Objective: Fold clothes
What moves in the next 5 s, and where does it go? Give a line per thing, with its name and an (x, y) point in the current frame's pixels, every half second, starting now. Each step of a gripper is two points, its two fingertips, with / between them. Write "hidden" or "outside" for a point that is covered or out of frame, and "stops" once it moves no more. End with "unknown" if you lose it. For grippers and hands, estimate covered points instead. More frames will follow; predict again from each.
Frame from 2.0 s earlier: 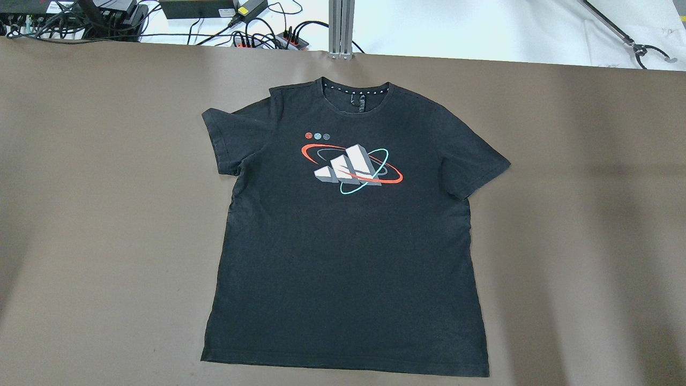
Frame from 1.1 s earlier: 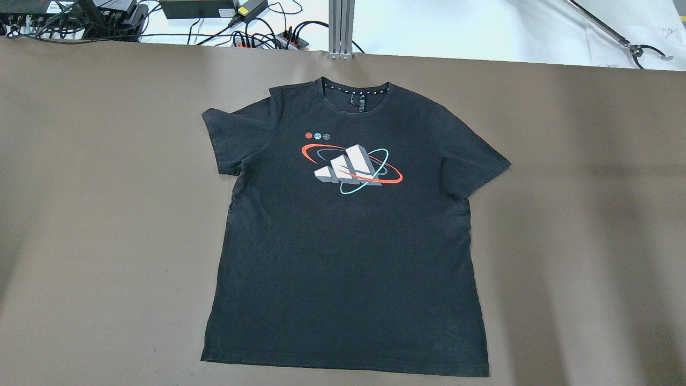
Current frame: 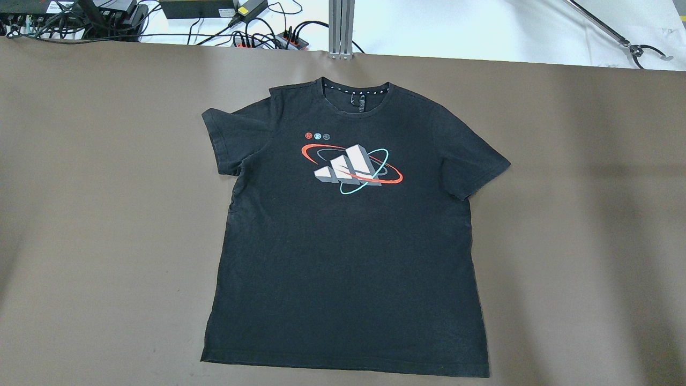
robot's right gripper: outside (565, 151)/(604, 148) (506, 155)/(541, 153) (495, 169)/(524, 165) (491, 165)/(511, 162) (497, 160)/(498, 160) (468, 142)/(468, 142) (433, 133)/(433, 133) (413, 141)/(414, 141) (407, 147)/(408, 147) (401, 154)/(431, 153)

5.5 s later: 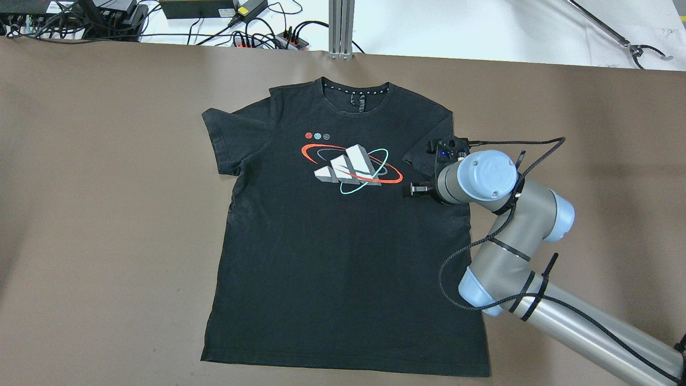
robot's left gripper: outside outside outside outside (110, 79)/(136, 90) (171, 94)/(190, 101) (189, 111)/(206, 117) (194, 114)/(209, 120) (196, 115)/(210, 121) (202, 120)/(215, 125) (208, 119)/(215, 121)
robot's right gripper: (409, 193)/(443, 192) (422, 220)/(457, 220) (433, 227)/(471, 228) stops

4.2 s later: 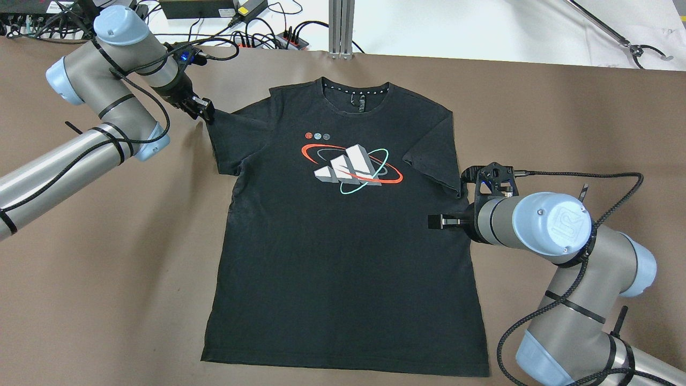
robot's left gripper: (199, 118)/(213, 123) (203, 121)/(215, 125) (212, 117)/(212, 117) (209, 115)/(209, 115) (218, 135)/(219, 135) (270, 132)/(270, 132) (293, 128)/(294, 128) (300, 125)/(300, 125) (311, 134)/(313, 134) (301, 135)/(323, 133) (267, 171)/(301, 164)
robot's right gripper: (433, 222)/(472, 222) (432, 222)/(471, 223) (431, 224)/(470, 224) (430, 224)/(470, 224) (430, 226)/(469, 226) (431, 228)/(470, 227) (430, 230)/(469, 230) (430, 231)/(469, 230) (431, 231)/(470, 231) (429, 233)/(467, 233) (425, 231)/(463, 240)

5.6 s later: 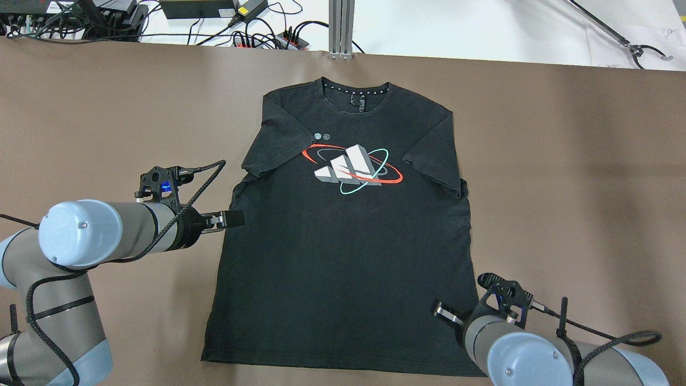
robot's left gripper: (207, 227)/(243, 220) (203, 228)/(239, 221) (203, 227)/(239, 220) (204, 229)/(239, 222) (194, 289)/(228, 278) (192, 349)/(217, 339) (193, 355)/(213, 347) (196, 363)/(215, 356) (201, 363)/(210, 360) (204, 360)/(205, 360) (198, 360)/(198, 360)
robot's right gripper: (438, 309)/(474, 329) (469, 365)/(488, 374) (474, 370)/(493, 379) (480, 372)/(486, 375) (480, 375)/(480, 375) stops

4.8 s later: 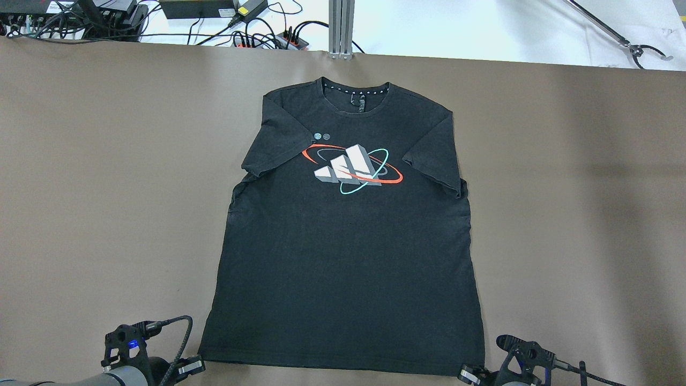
black t-shirt: (349, 235) (348, 239) (350, 245) (352, 219) (355, 186) (358, 178) (357, 170) (355, 166) stops
robot's left gripper: (201, 359)/(201, 359) (201, 362)/(201, 362) (201, 348)/(202, 348) (218, 255)/(218, 255) (210, 179)/(210, 178) (211, 156)/(211, 156) (224, 124)/(224, 124) (245, 94)/(245, 94) (249, 93)/(249, 93) (245, 96)/(252, 93) (237, 99)/(258, 91)
robot's right gripper: (479, 374)/(480, 374) (478, 379)/(478, 380) (483, 380)/(483, 380) (471, 294)/(471, 294) (506, 208)/(506, 209) (511, 171)/(512, 171) (502, 141)/(502, 141) (491, 135)/(492, 135) (491, 133)/(492, 133) (469, 116)/(483, 121) (464, 130)/(485, 140)

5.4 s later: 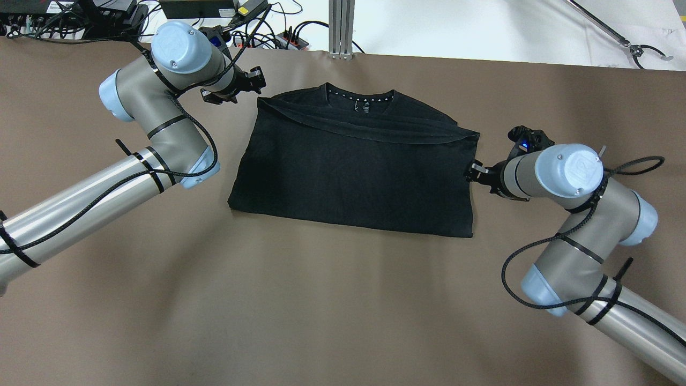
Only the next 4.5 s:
black t-shirt: (354, 164) (354, 164) (354, 164) (354, 164) (360, 170) (384, 221) (392, 273) (392, 284) stops
robot's left gripper: (237, 99)/(259, 91) (238, 101)/(260, 92) (240, 102)/(262, 94) (240, 102)/(262, 94) (241, 102)/(264, 93) (244, 101)/(266, 92) (245, 102)/(267, 93) (247, 104)/(269, 94) (245, 166)/(267, 154) (238, 230)/(261, 216)
robot's right gripper: (467, 175)/(489, 186) (459, 205)/(480, 219) (451, 221)/(470, 234) (455, 224)/(469, 233) (466, 243)/(467, 243) (459, 328)/(460, 328) outside outside (421, 356)/(456, 378) (418, 329)/(452, 352)

